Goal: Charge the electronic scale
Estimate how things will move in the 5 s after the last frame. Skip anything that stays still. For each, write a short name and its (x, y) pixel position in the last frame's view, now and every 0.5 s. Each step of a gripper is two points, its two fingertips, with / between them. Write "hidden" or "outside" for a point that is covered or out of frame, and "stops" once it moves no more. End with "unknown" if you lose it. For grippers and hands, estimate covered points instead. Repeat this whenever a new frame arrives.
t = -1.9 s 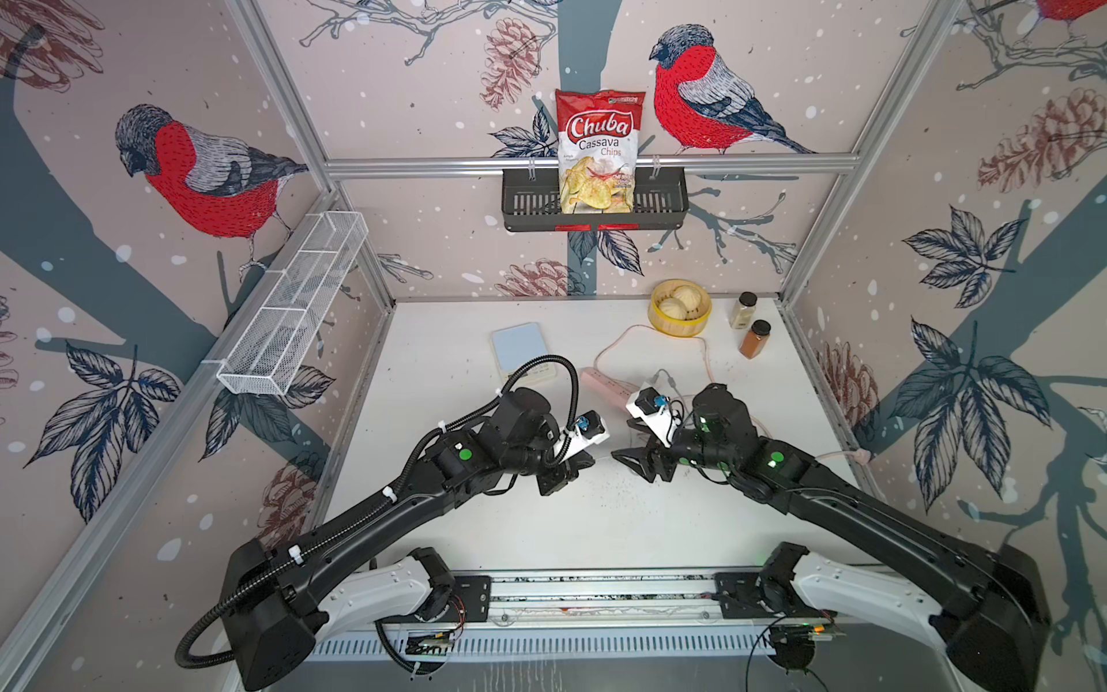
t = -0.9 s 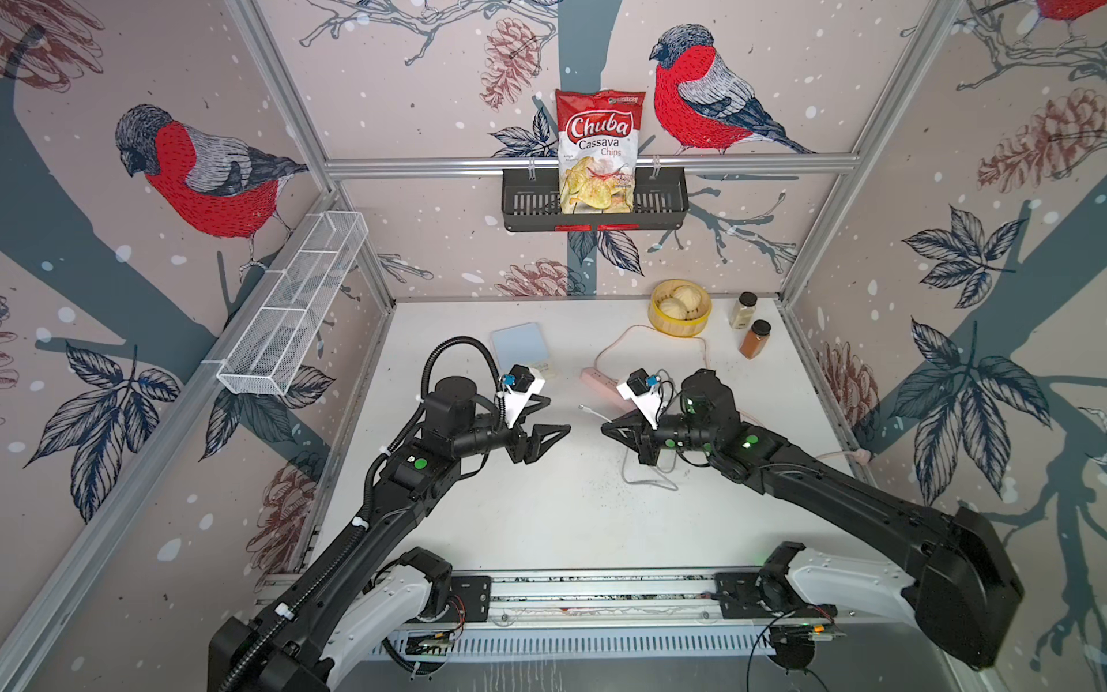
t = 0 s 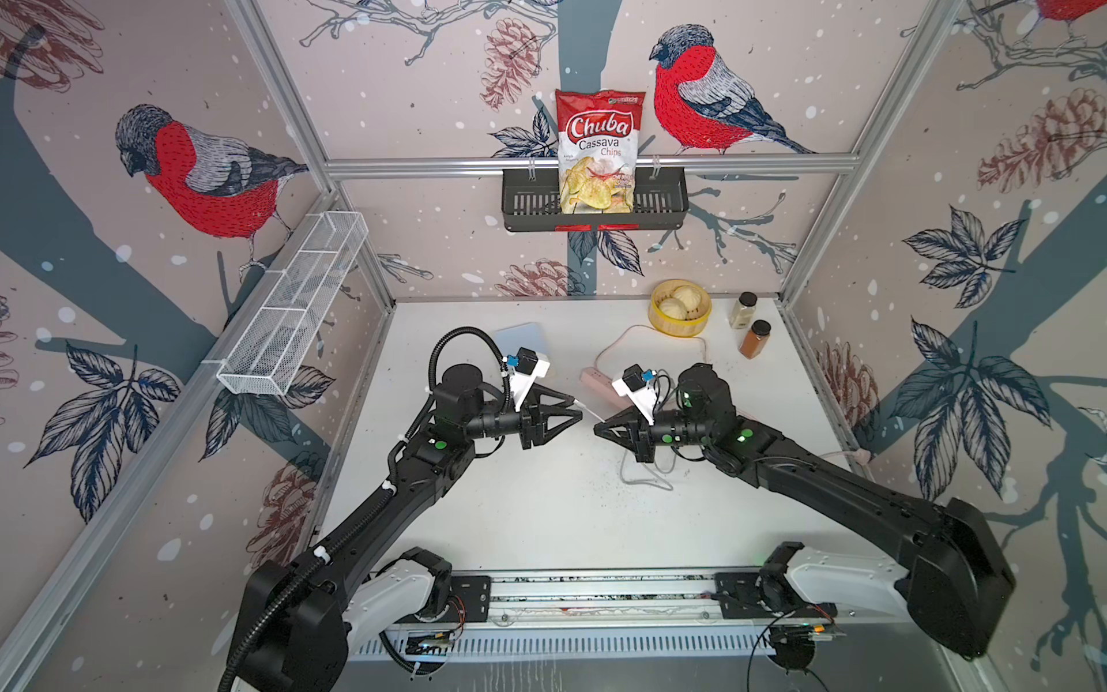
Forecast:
white charging cable: (647, 443) (647, 443) (647, 443) (647, 440) (647, 439) (647, 439) (647, 439) (647, 439) (636, 430) (624, 422) (614, 417)
robot's left gripper: (573, 399)/(580, 414) (574, 400)/(580, 411) (579, 408)/(579, 409) (576, 401)/(577, 402) (574, 404)/(575, 405) (573, 403)/(574, 404) (572, 402)/(573, 403) (565, 396)/(574, 404) (485, 367)/(519, 361) (484, 363)/(509, 351) (499, 374)/(519, 362)
robot's right gripper: (594, 430)/(595, 429) (595, 431)/(595, 429) (593, 433)/(593, 432) (590, 431)/(594, 424) (582, 416)/(585, 411) (577, 418)/(580, 413) (582, 419)/(585, 413) (584, 415)/(586, 413) (586, 377)/(588, 376) (565, 345)/(567, 345) (554, 362)/(555, 362)

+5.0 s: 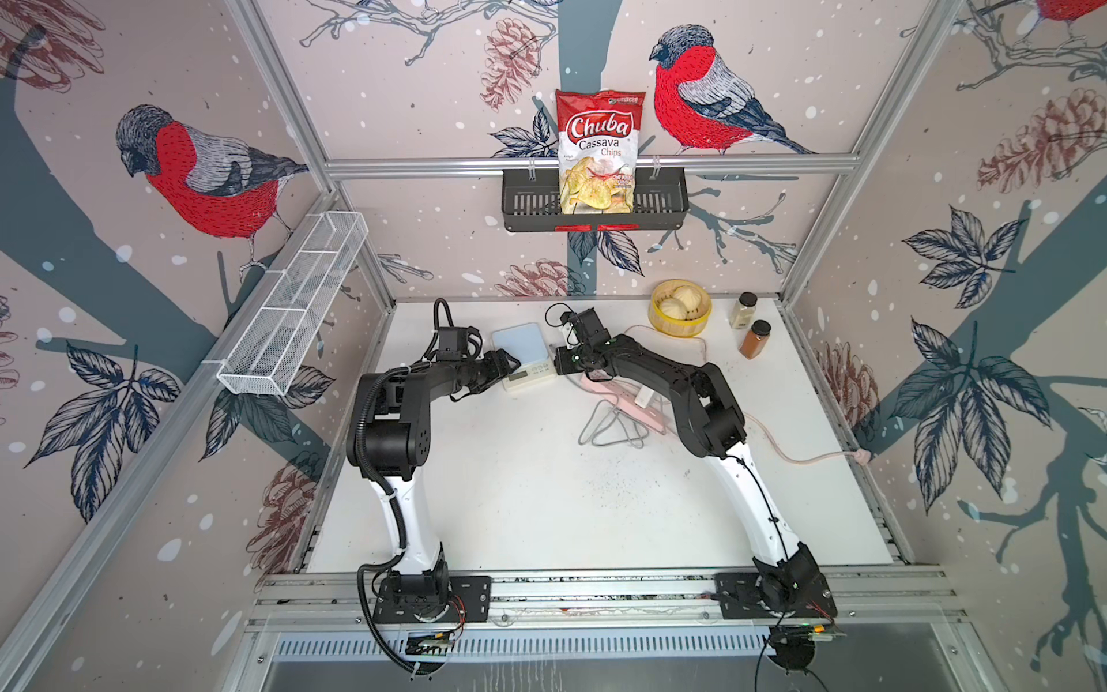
electronic scale with pale blue top: (522, 356) (522, 379) (526, 407) (528, 406) (532, 400) (531, 397) (528, 383) (536, 371) (541, 370) stops
white charging cable: (614, 417) (609, 443) (607, 467) (600, 458) (600, 458) (600, 460) (624, 459) (630, 457) stops
robot's left gripper: (500, 375)/(519, 363) (494, 398)/(514, 386) (482, 408)/(506, 397) (503, 412)/(518, 400) (512, 406)/(525, 393) (512, 400)/(516, 397) (506, 381)/(512, 379) (514, 367)/(518, 367) (517, 371)/(519, 369) stops
robot's right gripper: (553, 363)/(554, 363) (549, 406)/(551, 406) (575, 413)/(577, 413) (559, 412)/(561, 412) (559, 411)/(561, 411) (564, 414)/(566, 414) (584, 406)/(585, 405) (587, 425)/(588, 423) stops

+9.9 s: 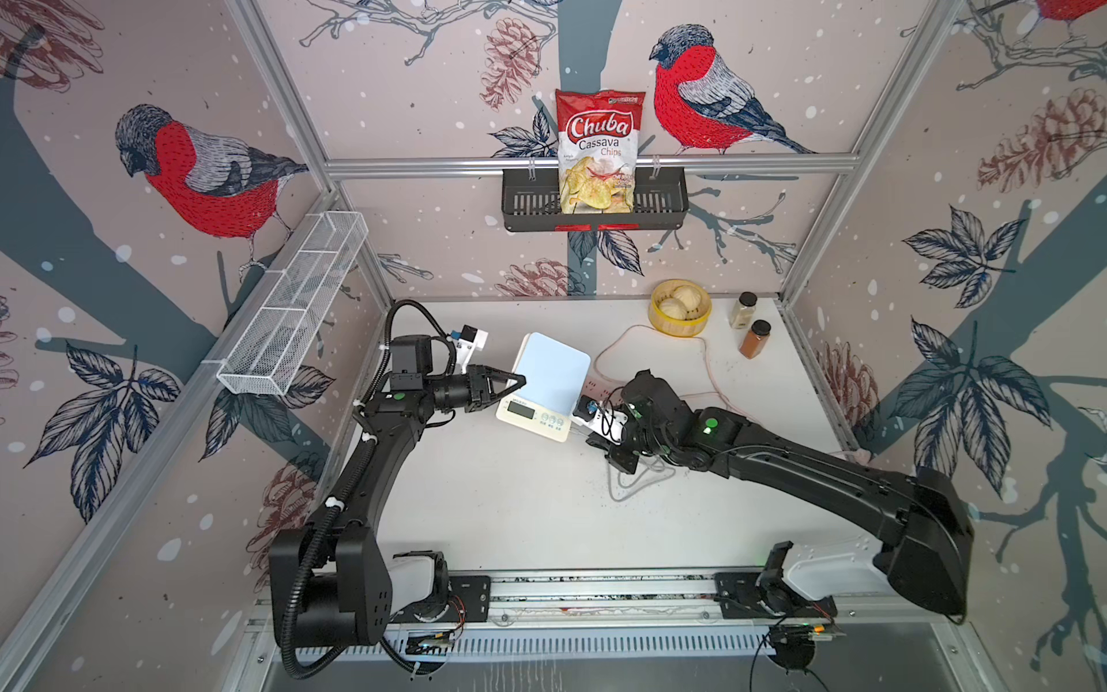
electronic scale with pale blue top: (543, 386) (543, 387) (543, 387) (543, 386) (545, 389) (545, 390) (530, 385) (510, 381) stops
white charging cable: (635, 460) (635, 460) (635, 460) (634, 460) (633, 460) (631, 460) (625, 459) (611, 452) (605, 443) stops
robot's left gripper: (522, 384)/(524, 381) (522, 385)/(525, 382) (520, 385)/(523, 382) (523, 383)/(526, 380) (524, 384)/(527, 381) (526, 389)/(530, 386) (507, 373)/(512, 370) (489, 374)/(494, 369) (498, 362)/(503, 358) (480, 367)/(497, 360) (443, 345)/(480, 340)
robot's right gripper: (587, 442)/(588, 439) (580, 438)/(580, 437) (578, 434)/(580, 432) (572, 439)/(575, 433) (568, 437)/(570, 432) (568, 443)/(570, 438) (564, 433)/(578, 404) (625, 370)/(666, 353) (691, 343)/(734, 353) (700, 340)/(744, 351) (719, 359)/(763, 375)

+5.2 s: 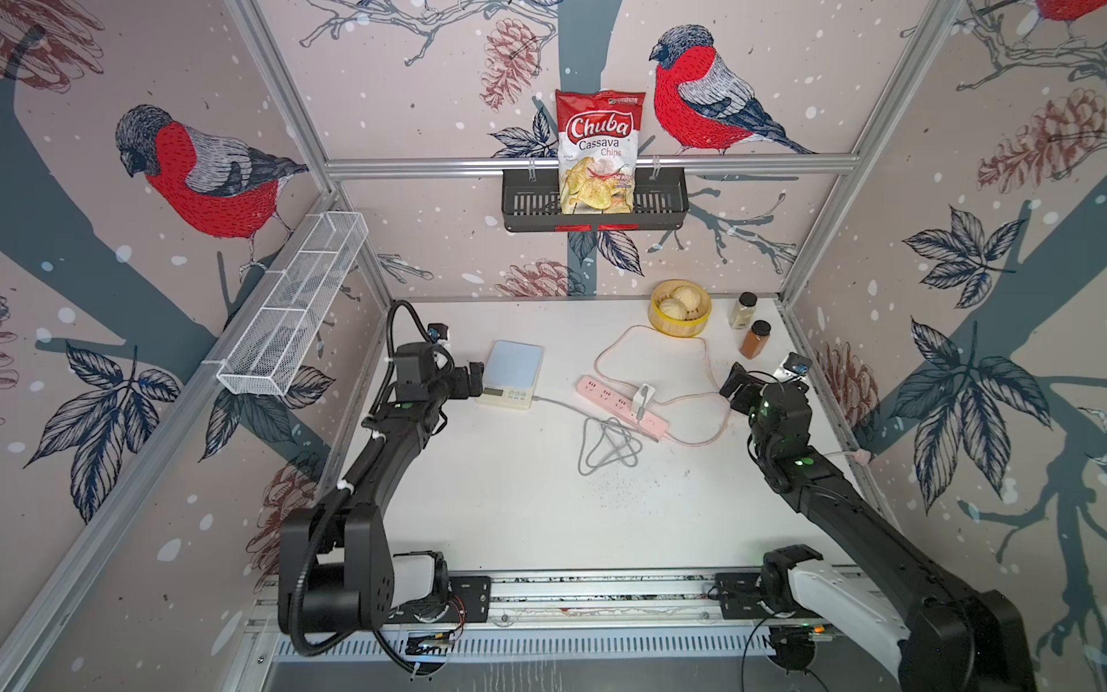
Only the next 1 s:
robot's left gripper: (439, 365)/(480, 365) (417, 405)/(460, 399) (426, 398)/(470, 395)
robot's right gripper: (736, 365)/(780, 383) (753, 384)/(799, 403) (750, 391)/(796, 407)

